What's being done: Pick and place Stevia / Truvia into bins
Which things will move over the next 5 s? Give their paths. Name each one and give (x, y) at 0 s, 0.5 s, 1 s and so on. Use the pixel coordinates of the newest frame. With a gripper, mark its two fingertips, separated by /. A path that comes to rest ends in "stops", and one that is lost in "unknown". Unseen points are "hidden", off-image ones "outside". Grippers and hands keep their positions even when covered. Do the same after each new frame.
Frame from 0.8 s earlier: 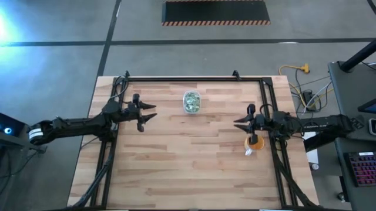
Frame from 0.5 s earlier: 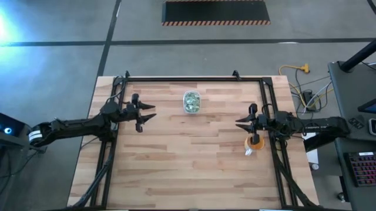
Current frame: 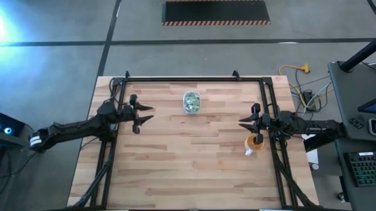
robot's left gripper: (153, 108)/(154, 115) (149, 111)/(149, 118) (148, 116)/(147, 123) (148, 118)/(147, 125) (149, 119)/(149, 126) stops

